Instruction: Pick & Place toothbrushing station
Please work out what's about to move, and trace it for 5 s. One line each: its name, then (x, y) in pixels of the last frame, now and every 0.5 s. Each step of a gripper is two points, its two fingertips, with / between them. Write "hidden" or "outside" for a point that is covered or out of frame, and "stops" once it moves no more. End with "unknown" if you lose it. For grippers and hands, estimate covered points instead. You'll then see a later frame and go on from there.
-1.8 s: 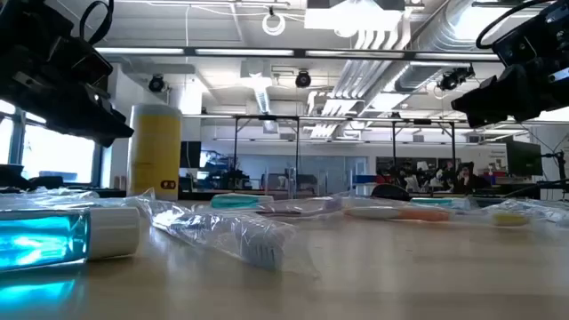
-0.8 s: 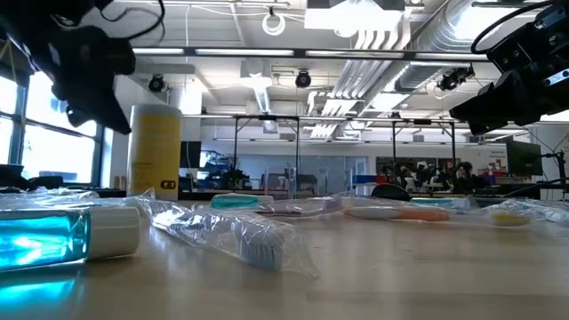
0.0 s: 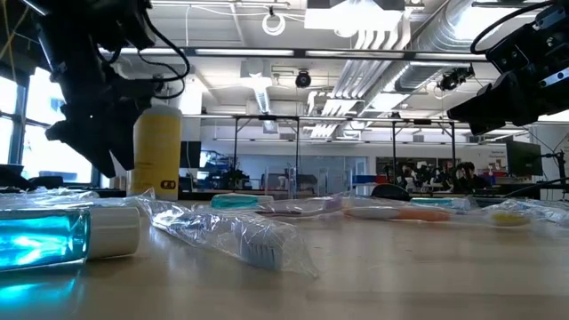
green and white wrapped toothbrush: (111, 204) (111, 204) (111, 204) (113, 201) (155, 135) (232, 74) (297, 51) (302, 57) (305, 61) (304, 62) (329, 80)
robot's left gripper: (114, 174)/(131, 167) (117, 199)/(136, 196) (105, 210)/(124, 212) (120, 218)/(121, 218) (199, 140)/(199, 140) (296, 36)/(296, 36) (340, 11)/(340, 11) (347, 12)/(347, 12) (346, 16)/(346, 16) (346, 17)/(346, 16) (345, 24)/(348, 4)
robot's right gripper: (449, 118)/(449, 118) (449, 118)/(449, 118) (449, 118)/(449, 118) (449, 118)/(449, 118) (456, 76)/(455, 76) (458, 28)/(452, 34) outside/(403, 9) outside outside outside (348, 5)/(345, 9)

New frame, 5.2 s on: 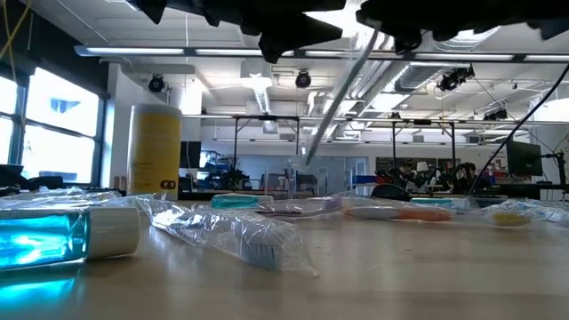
green and white wrapped toothbrush: (345, 91) (349, 95) (352, 99) (341, 143) (339, 163) (347, 165) stops
robot's left gripper: (341, 35)/(343, 7) (275, 82)/(279, 72) (225, 113)/(227, 111) (217, 135)/(220, 130) (221, 131)/(221, 120) (221, 131)/(220, 118) (223, 116)/(211, 101) (228, 109)/(214, 110) (240, 145)/(232, 152) (243, 185)/(233, 191) (240, 211)/(230, 217)
robot's right gripper: (363, 11)/(361, 14) (387, 27)/(388, 28) (353, 59)/(354, 60) (337, 113)/(339, 113) (330, 132)/(334, 134) (326, 113)/(338, 118) outside/(351, 16) outside (384, 36)/(375, 62) (356, 104)/(356, 120) (344, 105)/(346, 121)

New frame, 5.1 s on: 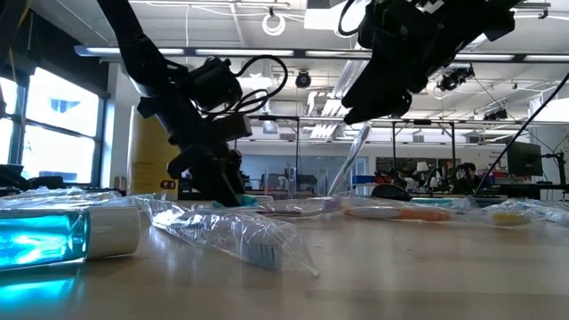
small teal mouthwash bottle: (242, 202) (243, 200) (246, 186) (257, 146) (274, 111) (281, 102) (284, 97) (284, 95) (321, 94) (333, 73) (319, 106)
robot's left gripper: (242, 211)/(233, 217) (238, 215)/(234, 217) (237, 202)/(235, 206) (266, 130)/(265, 138) (275, 112)/(274, 120) (285, 99)/(285, 106) (287, 95)/(287, 102) (287, 92)/(288, 105) (263, 96)/(260, 121) (236, 152)/(233, 160) (248, 156)/(247, 155)
robot's right gripper: (344, 105)/(346, 121) (344, 112)/(347, 128) (322, 148)/(334, 158) (297, 120)/(310, 132) (286, 92)/(297, 115) (283, 85)/(293, 106) (284, 85)/(287, 94) (285, 86)/(287, 93) (327, 101)/(329, 107) (339, 58)/(342, 62) (317, 107)/(321, 109)

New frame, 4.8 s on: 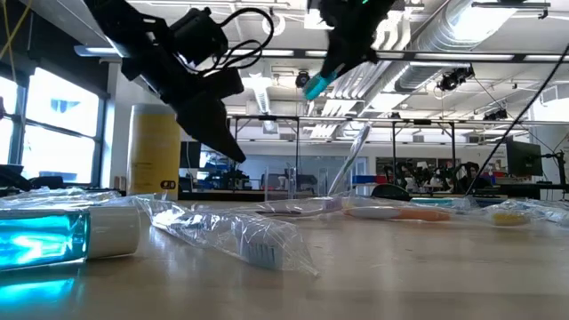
green and white wrapped toothbrush: (347, 165) (347, 165) (348, 165) (353, 165) (358, 165) (362, 165) (359, 165) stops
small teal mouthwash bottle: (322, 81) (314, 145) (322, 160) (326, 162) (329, 167) (330, 173) (321, 181) (314, 186) stops
clear acrylic holder: (309, 188) (309, 188) (310, 188) (314, 188) stops
robot's left gripper: (245, 159)/(244, 159) (247, 158)/(246, 155) (242, 164)/(241, 162) (243, 164)/(241, 161) (243, 164)/(240, 160) (242, 165)/(239, 161) (241, 166)/(238, 162) (239, 168)/(236, 164) (239, 167)/(233, 160) (235, 167)/(224, 156) (233, 168)/(221, 156)
robot's right gripper: (323, 79)/(328, 82) (313, 141)/(318, 142) (322, 155)/(327, 156) (328, 156)/(333, 157) (330, 158)/(335, 159) (331, 168)/(336, 169) (322, 168)/(334, 169) (316, 152)/(326, 154) (323, 94)/(331, 100) (397, 90)/(397, 92) (403, 145)/(403, 144)

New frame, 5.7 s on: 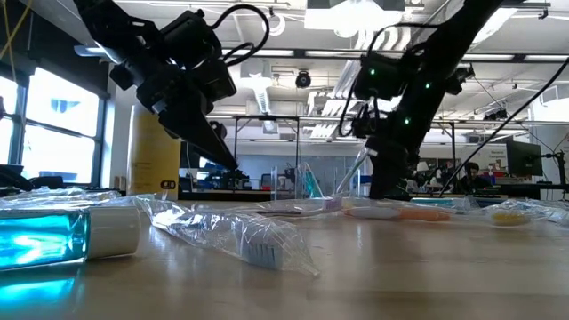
blue and white wrapped toothbrush: (405, 206) (405, 206) (405, 206) (405, 206) (405, 206) (405, 206) (405, 206) (405, 206) (405, 206) (405, 206) (403, 192)
robot's right gripper: (373, 202)/(379, 200) (375, 220)/(380, 219) (379, 222)/(379, 222) (379, 213)/(379, 213) (377, 200)/(377, 200) (380, 201)/(380, 201) (378, 200)/(378, 200) (376, 199)/(376, 199) (379, 213)/(379, 210) (379, 212)/(379, 211) (380, 200)/(380, 200)

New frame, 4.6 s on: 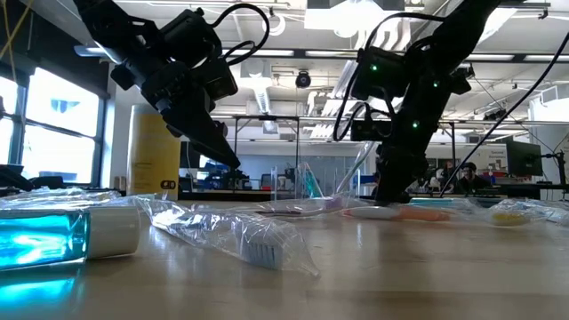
blue and white wrapped toothbrush: (405, 206) (403, 188) (348, 88) (319, 31) (305, 10) (302, 13) (303, 14) (303, 16) (298, 19) (283, 19) (264, 9)
robot's left gripper: (237, 165)/(227, 152) (238, 165)/(229, 153) (271, 120)/(259, 103) (299, 33)/(289, 10) (301, 10)/outside (301, 4)/outside (306, 3)/outside outside outside (294, 5)/(294, 4) (279, 30)/(279, 30)
robot's right gripper: (378, 211)/(378, 211) (377, 184)/(377, 183) (324, 59)/(324, 59) outside outside outside outside outside outside outside outside

